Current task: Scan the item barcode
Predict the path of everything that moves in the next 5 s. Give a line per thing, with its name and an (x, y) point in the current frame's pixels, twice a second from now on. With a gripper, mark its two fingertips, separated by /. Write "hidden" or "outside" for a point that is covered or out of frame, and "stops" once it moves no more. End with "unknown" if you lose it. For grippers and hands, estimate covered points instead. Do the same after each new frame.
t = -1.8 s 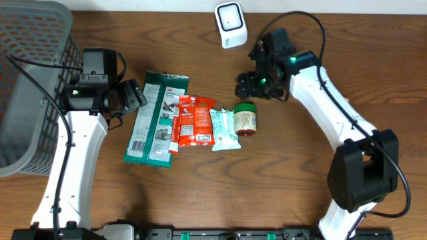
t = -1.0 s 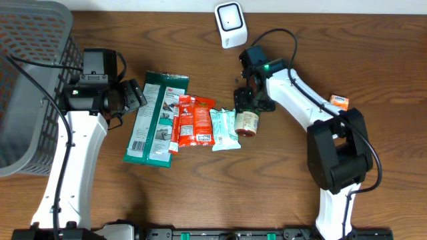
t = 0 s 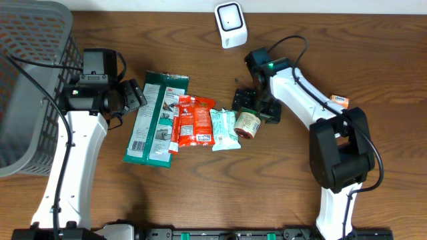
green-lidded jar: (249, 123) (249, 122) (248, 122) (251, 120) (252, 111) (253, 106) stops
robot's right gripper: (235, 112)/(263, 122) (233, 114)/(258, 124) (238, 114)/(260, 121) (243, 114)/(261, 118) (243, 103)/(261, 103) (248, 103)/(266, 101) (244, 114)/(274, 107) (244, 92)/(276, 84) (240, 104)/(268, 96) (240, 108)/(266, 100) (242, 114)/(267, 106)

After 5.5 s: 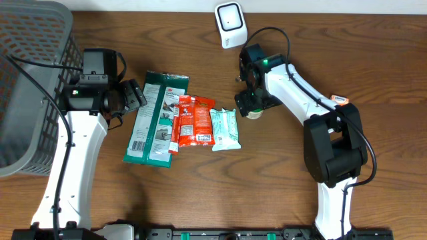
green-lidded jar: (254, 106) (254, 106) (254, 106) (255, 102) (255, 81) (240, 45) (226, 9) (232, 13) (239, 13) (239, 12) (266, 28)
robot's right gripper: (243, 113)/(267, 105) (245, 112)/(266, 105) (246, 111)/(264, 105) (247, 111)/(264, 105) (246, 78)/(267, 73) (232, 27)/(254, 25) (215, 9)/(235, 7) (220, 7)/(237, 9) (227, 7)/(243, 10) (224, 1)/(239, 3) (254, 20)/(272, 24)

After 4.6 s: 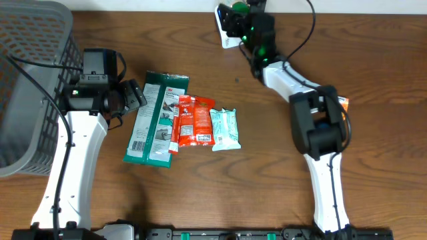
green-lidded jar: (238, 12) (272, 40) (295, 87) (308, 106) (321, 110) (327, 112) (325, 117) (326, 117) (330, 118) stops
robot's right gripper: (224, 5)/(239, 7) (262, 31)/(281, 33) (287, 94)/(308, 94) (297, 108)/(317, 109) (314, 111)/(333, 115) (315, 114)/(334, 118) (313, 106)/(343, 113) (321, 108)/(342, 112) (325, 107)/(349, 113) (322, 112)/(347, 119) (320, 111)/(342, 117)

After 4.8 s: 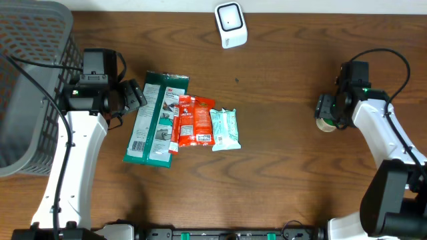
green-lidded jar: (330, 118) (334, 116) (335, 114) (328, 110) (331, 104) (335, 104) stops
mint green wipes packet: (225, 129) (225, 129) (225, 129) (225, 129) (225, 129) (225, 129) (225, 129) (225, 129) (229, 127) (236, 123) (236, 123)
robot's right gripper: (320, 111)/(344, 117) (323, 108)/(342, 114) (329, 107)/(350, 113) (322, 100)/(342, 106) (328, 93)/(349, 100) (324, 94)/(354, 103) (275, 89)/(304, 90) (219, 126)/(243, 120) (221, 130)/(245, 124) (237, 118)/(264, 114) (243, 117)/(269, 113)

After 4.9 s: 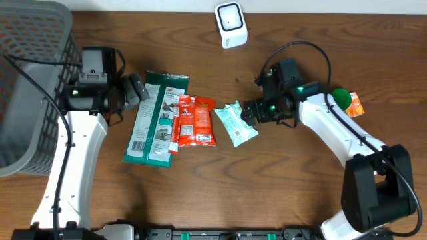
robot's left gripper: (105, 103)/(138, 89) (173, 111)/(174, 111) (223, 118)/(224, 118) (220, 122)/(221, 122) (223, 122)/(224, 122) (224, 124)/(225, 124) (225, 126)/(226, 126) (230, 112)/(231, 112) (227, 121)/(228, 121) stops
robot's right gripper: (242, 116)/(268, 112) (246, 116)/(271, 111) (259, 112)/(271, 109) (252, 115)/(264, 113) (251, 115)/(263, 112) (251, 115)/(263, 112) (248, 119)/(259, 116) (247, 117)/(259, 114) (247, 117)/(259, 114) (243, 122)/(252, 120) (240, 122)/(245, 121)

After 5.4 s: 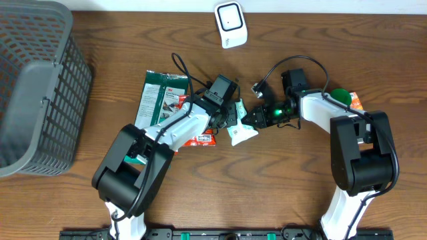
mint green wipes packet: (238, 123) (240, 122) (242, 121) (246, 115) (264, 77) hidden hidden hidden (214, 6) (218, 6) (220, 5)
robot's left gripper: (227, 119)/(228, 119) (218, 101)/(225, 100) (146, 105)/(163, 98) (118, 115)/(143, 102) stops
robot's right gripper: (242, 122)/(244, 121) (243, 122)/(243, 122) (252, 117)/(252, 117) (248, 118)/(248, 118) (271, 89)/(271, 89) (267, 17)/(267, 17) (230, 2)/(230, 2) (224, 0)/(224, 0) (221, 18)/(221, 18) (218, 14)/(218, 14) (223, 5)/(223, 5)

